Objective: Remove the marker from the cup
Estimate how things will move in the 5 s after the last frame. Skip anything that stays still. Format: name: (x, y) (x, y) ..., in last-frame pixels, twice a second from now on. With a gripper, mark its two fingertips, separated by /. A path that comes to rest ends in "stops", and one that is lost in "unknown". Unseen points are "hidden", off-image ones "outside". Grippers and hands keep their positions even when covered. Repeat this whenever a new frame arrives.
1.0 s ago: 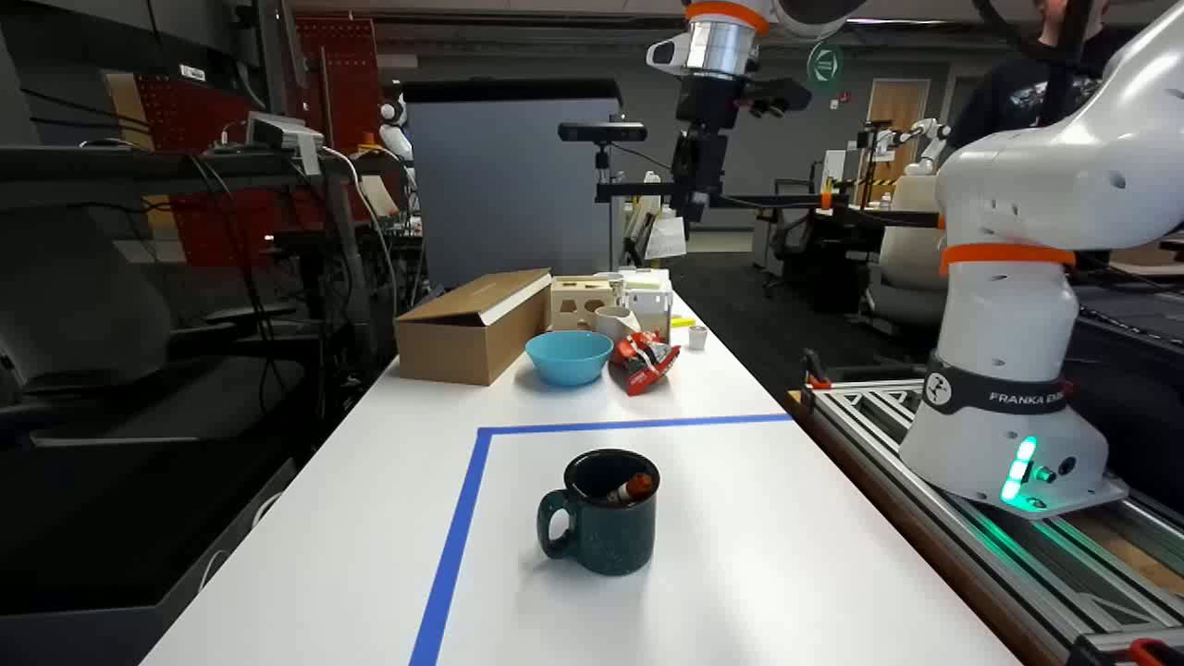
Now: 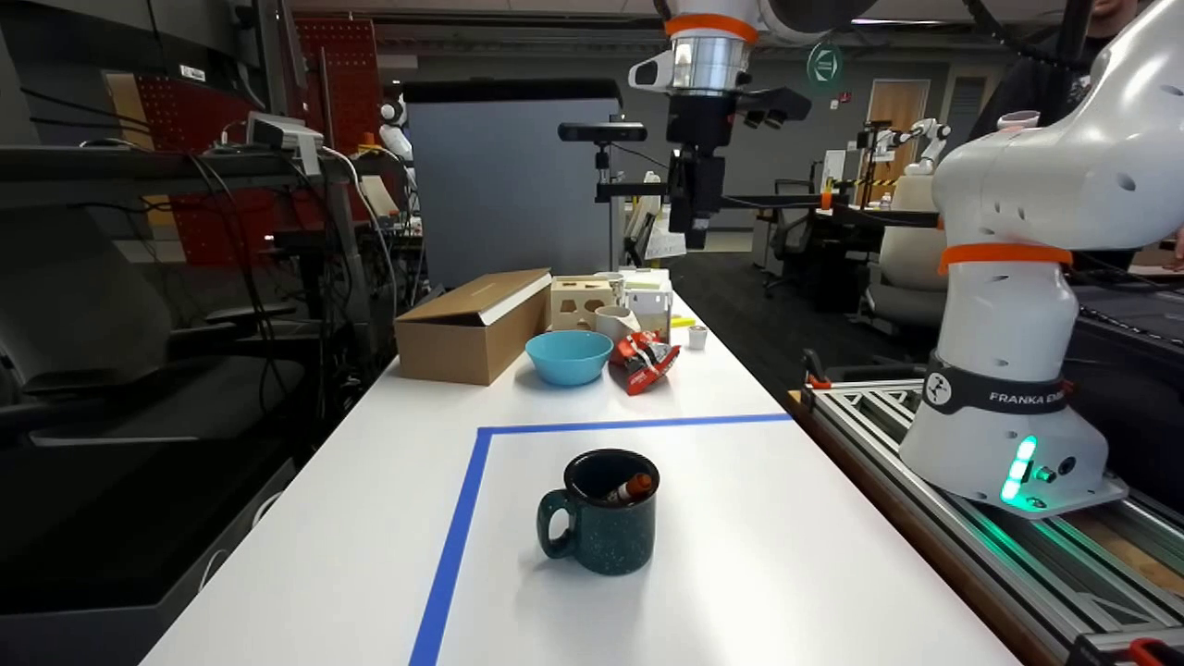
gripper: (675, 231)/(693, 247) (667, 306)/(677, 333) (631, 341)/(625, 375) (624, 343)/(611, 378) (638, 359)/(612, 396) (637, 386)/(597, 422) (636, 413)/(590, 450) (636, 433)/(593, 471) (636, 453)/(606, 482) (636, 463)/(609, 490) (631, 477)/(605, 504)

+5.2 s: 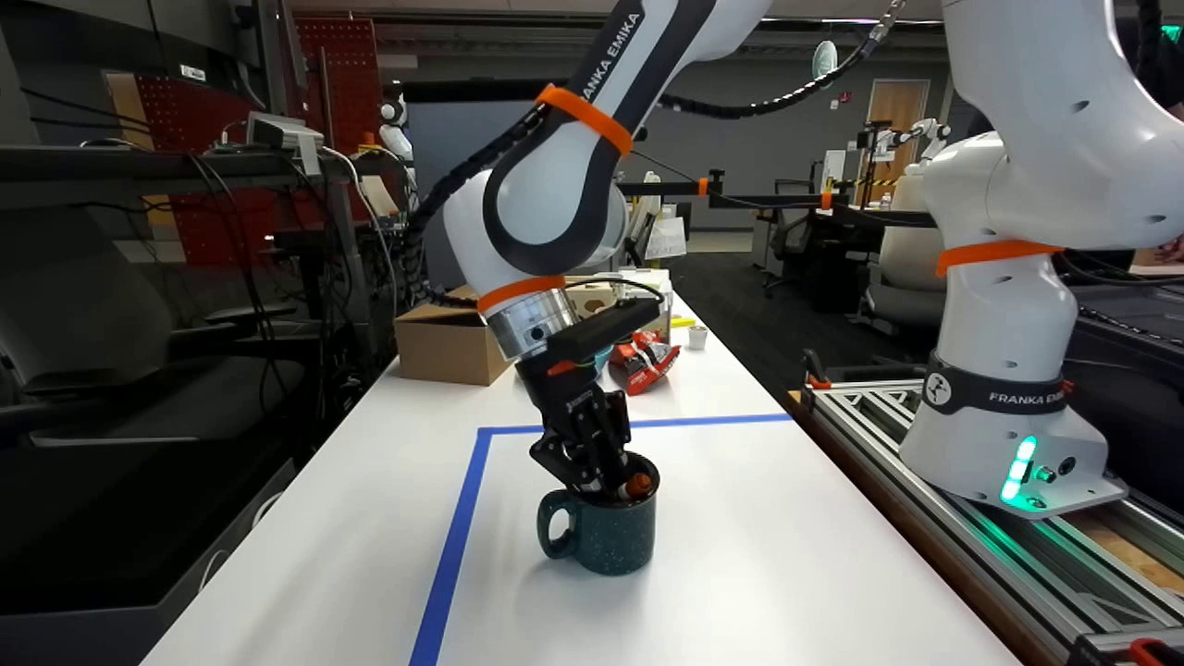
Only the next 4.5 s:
brown marker: (612, 503) (611, 501) (623, 431) (657, 407) (707, 504) (696, 618) (684, 657) (677, 664) stops
gripper: (627, 487)/(610, 505) (624, 493)/(615, 503) (636, 417)/(629, 426) (667, 393)/(666, 401) (719, 491)/(730, 505) (704, 597)/(717, 613) (692, 664)/outside (676, 586)/(741, 653) (664, 446)/(717, 512) (670, 444)/(723, 509)

